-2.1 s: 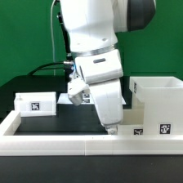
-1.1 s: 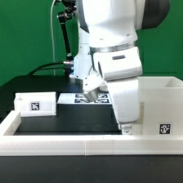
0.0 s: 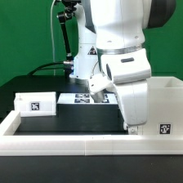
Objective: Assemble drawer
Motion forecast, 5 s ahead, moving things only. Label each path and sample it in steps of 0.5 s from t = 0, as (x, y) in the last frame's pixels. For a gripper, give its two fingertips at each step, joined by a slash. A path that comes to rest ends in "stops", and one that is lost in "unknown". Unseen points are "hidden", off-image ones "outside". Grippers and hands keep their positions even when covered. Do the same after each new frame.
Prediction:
gripper: (131, 132)/(125, 117) (103, 132)/(101, 119) (79, 120)/(81, 109) (63, 100)/(68, 92) (60, 101)/(73, 93) (51, 97)/(73, 91) (44, 95)/(69, 91) (43, 94)/(69, 92) (43, 93)/(67, 92) (43, 103)/(66, 102) (43, 105)/(64, 104)

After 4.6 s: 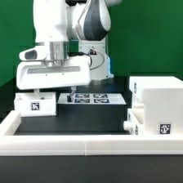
white drawer with knob: (35, 104) (35, 104) (39, 104) (49, 104) (74, 97) (85, 95) (90, 96) (94, 98) (102, 102) (104, 106) (104, 106)
gripper: (43, 104)/(66, 102) (45, 105)/(61, 104) (53, 105)/(55, 105) (66, 104)/(67, 104) (91, 97)/(93, 97) (100, 95)/(101, 95) (94, 96)/(95, 96) (94, 97)/(94, 97) (94, 100)/(94, 99) (96, 103)/(96, 102) (95, 103)/(95, 102)

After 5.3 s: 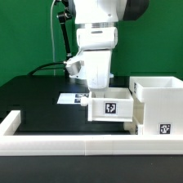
white drawer with knob: (110, 105) (112, 106) (117, 106) (120, 108) (120, 108) (119, 108) (119, 108) (121, 108) (123, 108) (125, 108) (127, 108)
gripper: (99, 102)/(99, 101) (102, 103)/(102, 103) (105, 103)/(105, 103) (110, 105)/(110, 104) (110, 105)/(110, 104) (107, 105)/(107, 105) (107, 105)/(107, 105) (106, 105)/(106, 105) (104, 105)/(104, 105) (108, 105)/(107, 105) (114, 105)/(114, 104)

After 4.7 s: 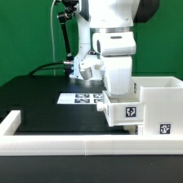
white drawer with knob: (126, 108) (128, 108) (128, 108) (128, 108) (128, 108) (128, 108) (128, 108) (143, 108) (154, 108) stops
gripper: (112, 105)/(112, 105) (114, 106)/(113, 104) (119, 100)/(114, 91) (103, 92)/(99, 82) (92, 98)/(88, 89) (95, 119)/(92, 106) (103, 118)/(100, 106) (123, 117)/(117, 105) (133, 119)/(127, 106) (103, 115)/(101, 102) (85, 93)/(87, 83)

